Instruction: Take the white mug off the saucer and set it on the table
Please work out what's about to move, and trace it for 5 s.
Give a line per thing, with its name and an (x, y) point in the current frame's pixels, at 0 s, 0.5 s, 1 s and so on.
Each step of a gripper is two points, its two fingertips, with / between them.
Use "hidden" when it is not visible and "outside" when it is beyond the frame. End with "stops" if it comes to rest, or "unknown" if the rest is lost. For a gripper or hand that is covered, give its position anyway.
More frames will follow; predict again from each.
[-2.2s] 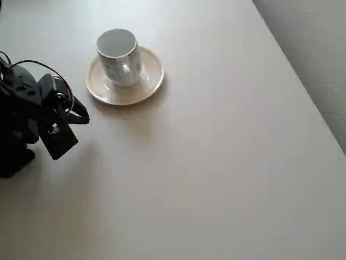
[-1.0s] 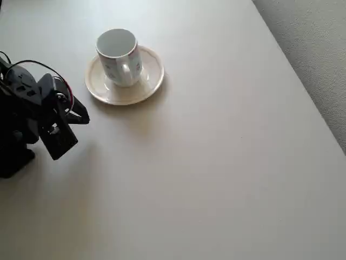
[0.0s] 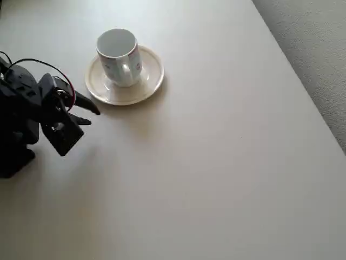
white patterned mug: (119, 57) (119, 57) (120, 57) (121, 61) (125, 88) (131, 119) (130, 131) stops
black robot gripper: (91, 123)/(99, 114) (77, 64)/(100, 52) (100, 78)/(123, 65) (107, 80)/(123, 66) (110, 104)/(122, 91) (114, 136)/(124, 123) (112, 151)/(125, 137) (110, 137)/(131, 120) (104, 128)/(124, 113) (97, 128)/(106, 120) (90, 129)/(92, 126)

